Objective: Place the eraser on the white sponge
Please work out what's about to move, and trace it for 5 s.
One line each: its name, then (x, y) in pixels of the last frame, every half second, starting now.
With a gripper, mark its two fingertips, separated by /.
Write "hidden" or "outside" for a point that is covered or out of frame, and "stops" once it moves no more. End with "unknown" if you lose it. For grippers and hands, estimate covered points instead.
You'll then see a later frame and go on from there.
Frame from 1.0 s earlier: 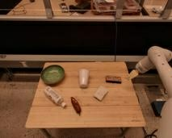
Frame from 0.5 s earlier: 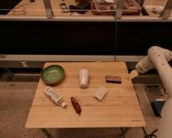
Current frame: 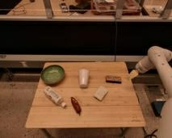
rectangular black eraser: (113, 79) (113, 79) (113, 79) (113, 79) (113, 79) (113, 79) (113, 79) (113, 80) (112, 81) (111, 79) (108, 83)
robot's right gripper: (136, 71)/(128, 80) (136, 71)/(128, 80) (136, 71)/(128, 80) (132, 69)/(125, 80) (129, 68)/(123, 79) (124, 70)/(120, 83) (119, 74)/(116, 87) (116, 80)/(115, 86) (115, 83)/(115, 84) (116, 80)/(116, 81) (112, 85)/(112, 86)

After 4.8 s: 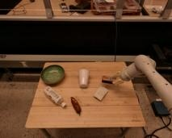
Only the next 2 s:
rectangular black eraser: (109, 80) (105, 88) (103, 90) (101, 92) (102, 95)
robot's right gripper: (114, 82)/(114, 83) (110, 89)/(110, 90) (105, 87)/(106, 95) (105, 85)/(106, 100) (106, 84)/(105, 99)

